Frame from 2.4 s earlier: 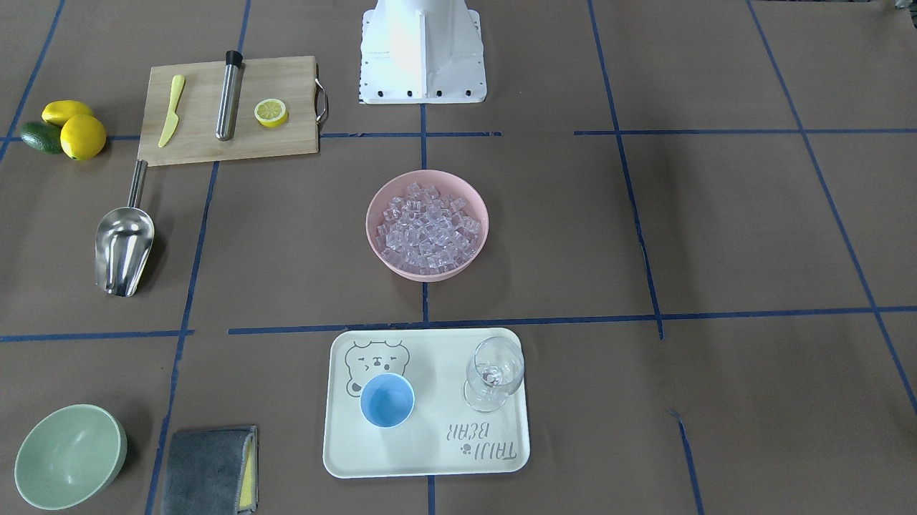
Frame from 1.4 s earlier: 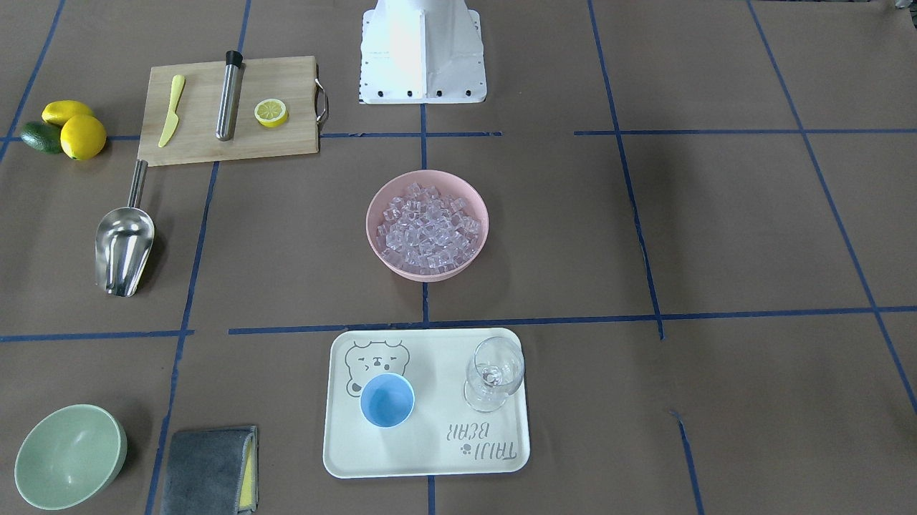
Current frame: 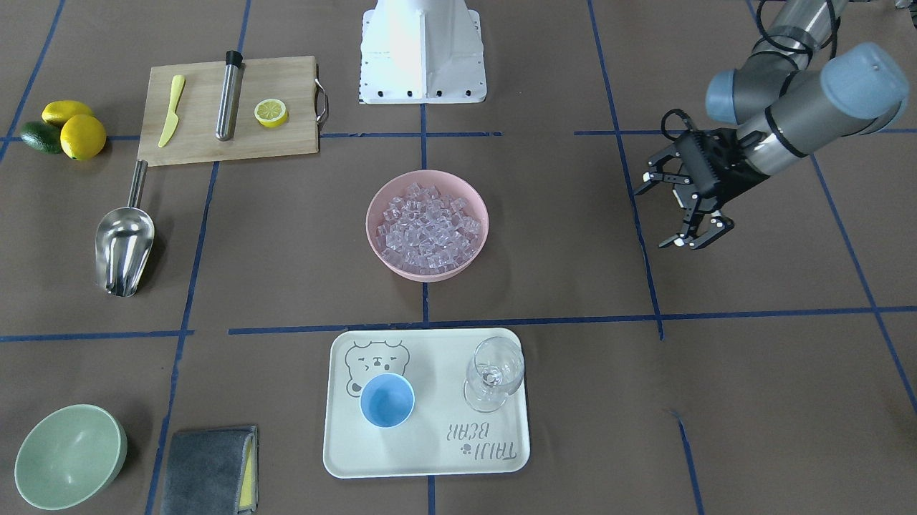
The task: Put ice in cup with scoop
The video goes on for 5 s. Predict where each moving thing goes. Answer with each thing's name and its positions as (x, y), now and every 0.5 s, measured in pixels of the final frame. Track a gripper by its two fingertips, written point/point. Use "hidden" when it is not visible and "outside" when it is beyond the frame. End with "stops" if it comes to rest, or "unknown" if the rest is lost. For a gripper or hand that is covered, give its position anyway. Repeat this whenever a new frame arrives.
metal scoop: (125, 240) (125, 240) (125, 240) (125, 240) (125, 240) (125, 240) (125, 240) (125, 240) (125, 239) (120, 247) (113, 258)
robot's left gripper: (653, 242)/(631, 195) (573, 214)/(566, 165) (558, 209)/(553, 160) (551, 209)/(547, 160) (552, 214)/(547, 166) stops
robot's right gripper: outside (29, 204)/outside (91, 189)/(36, 190) (147, 186)/(95, 188) (157, 187)/(107, 189) (155, 194)/(120, 195) (156, 199)/(124, 199) (157, 198)/(131, 198) (148, 199)/(136, 199) (131, 200)/(119, 200) (122, 207)/(108, 208)

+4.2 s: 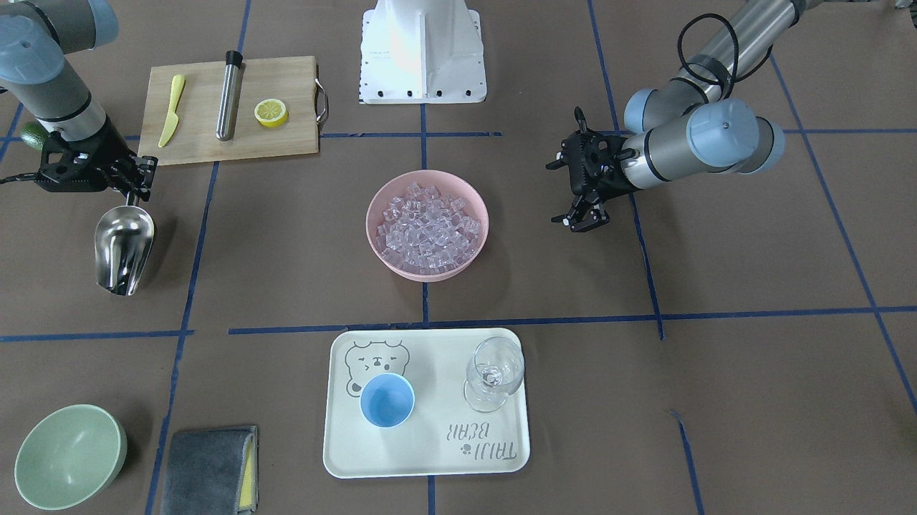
metal scoop: (125, 239) (117, 251) (110, 263) (119, 269) (184, 254) (249, 240) (276, 225) (288, 210) (303, 198) (323, 191) (337, 190)
robot's left gripper: (555, 218)/(550, 170) (551, 217)/(547, 169) (548, 216)/(544, 168) (545, 216)/(541, 168) (543, 216)/(539, 168) (542, 216)/(538, 168) (535, 236)/(529, 189) (517, 245)/(511, 199) (504, 243)/(497, 198) (499, 248)/(493, 202) (496, 246)/(490, 201)
robot's right gripper: (147, 198)/(135, 198) (119, 201)/(106, 201) (131, 214)/(117, 215) (138, 228)/(121, 232) (170, 233)/(155, 241) (211, 220)/(200, 229) (227, 201)/(219, 212) (227, 181)/(220, 192) (244, 178)/(240, 188) (262, 168)/(259, 179) (288, 171)/(286, 182)

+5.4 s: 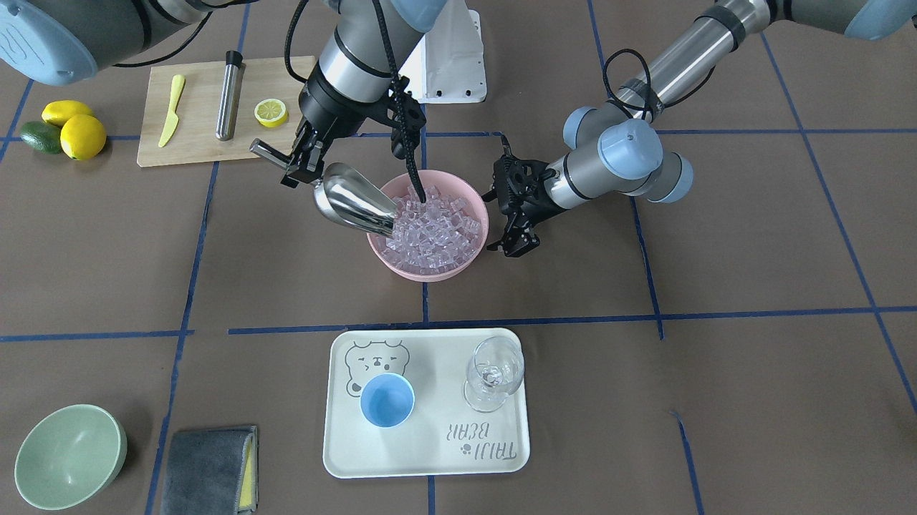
metal scoop: (344, 193) (347, 194) (350, 195) (353, 197) (357, 199) (360, 201) (367, 204) (375, 208) (380, 215) (382, 224) (382, 230)
robot's right gripper: (290, 173)/(289, 184) (290, 178)/(288, 189) (305, 173)/(305, 184) (306, 167)/(306, 179) (305, 167)/(305, 179) (310, 172)/(311, 183) (320, 178)/(321, 189) (331, 182)/(332, 193) (336, 195)/(338, 206) (333, 216)/(335, 226) (331, 233)/(333, 242)

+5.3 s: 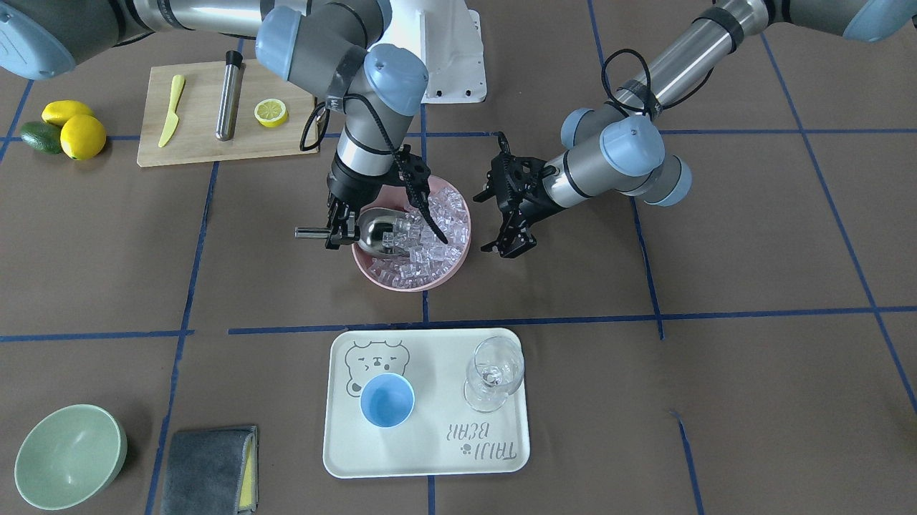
metal scoop: (381, 233) (379, 235) (380, 234) (384, 228) (384, 226) (381, 229) (374, 229) (364, 227) (355, 224) (326, 249) (287, 288)
robot's left gripper: (485, 248)/(478, 203) (486, 249)/(478, 204) (486, 250)/(479, 204) (486, 250)/(479, 204) (485, 249)/(478, 203) (486, 249)/(479, 203) (492, 253)/(484, 208) (517, 260)/(505, 214) (539, 270)/(523, 224) (593, 286)/(567, 239) (676, 307)/(639, 262)
robot's right gripper: (331, 237)/(332, 246) (329, 242)/(330, 252) (332, 237)/(333, 246) (337, 229)/(337, 239) (337, 228)/(337, 238) (325, 233)/(325, 244) (316, 234)/(316, 245) (305, 233)/(305, 245) (299, 229)/(299, 241) (282, 233)/(279, 247) (234, 262)/(227, 276)

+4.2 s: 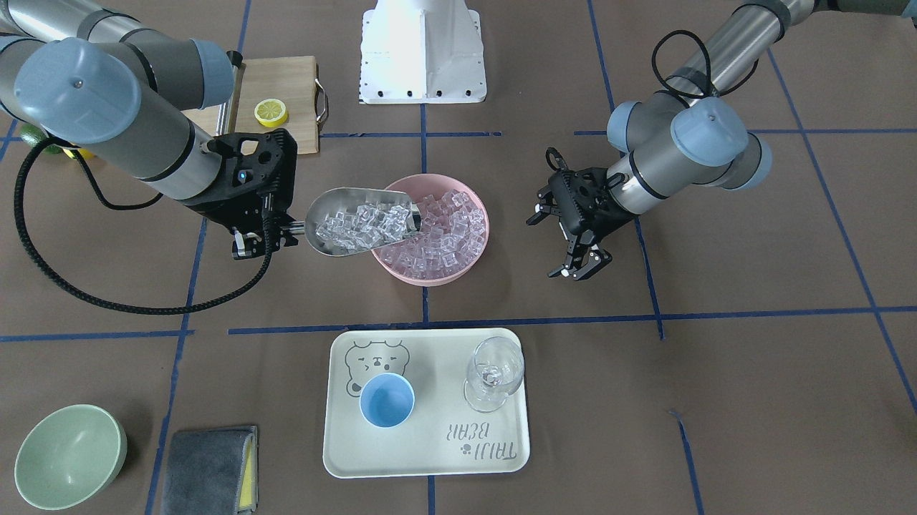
metal scoop: (351, 223) (312, 263) (273, 303) (235, 342) (253, 356) (277, 360) (300, 356) (318, 354) (323, 356) (327, 358) (331, 358)
robot's left gripper: (551, 273)/(532, 226) (626, 295)/(596, 249) (701, 312)/(659, 268) (803, 314)/(746, 275) (898, 301)/(829, 269) outside/(871, 260) outside/(882, 253) stops
robot's right gripper: (296, 229)/(295, 242) (268, 240)/(265, 254) (213, 280)/(206, 294) (190, 315)/(181, 328) (213, 322)/(203, 334) (239, 316)/(229, 327) (262, 305)/(252, 316) (277, 298)/(266, 308) (292, 297)/(280, 307) (293, 298)/(281, 308) (289, 289)/(277, 299)

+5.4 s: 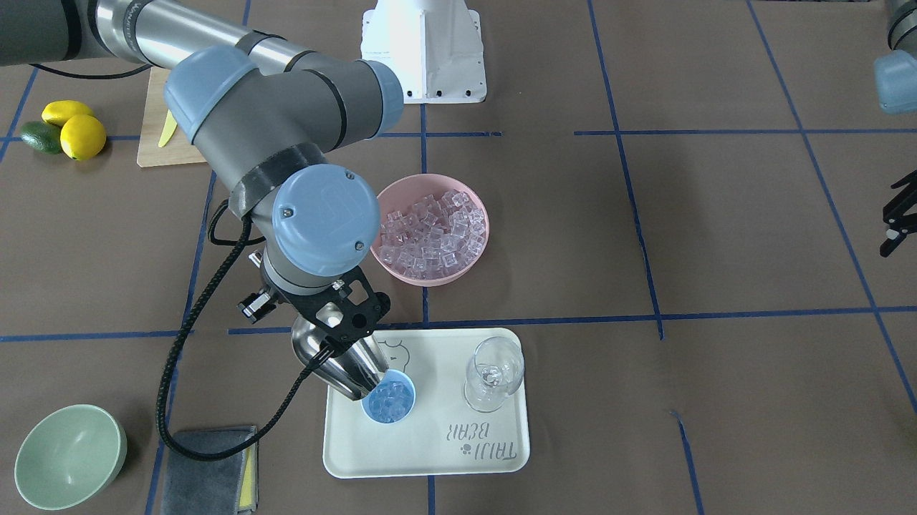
metal scoop: (332, 353) (318, 362) (227, 352) (126, 339) (70, 320) (88, 293) (105, 265) (119, 245) (125, 242) (132, 238) (136, 236)
robot's left gripper: outside/(885, 252) outside/(893, 250) outside outside outside outside outside stops
robot's right gripper: (291, 285)/(279, 295) (281, 291)/(269, 301) (233, 313)/(217, 321) (123, 293)/(105, 300) (56, 232)/(39, 236) (30, 199)/(15, 200) (106, 199)/(94, 199) (153, 198)/(141, 197) (159, 194)/(147, 193) (156, 191)/(144, 191) (162, 186)/(120, 186)

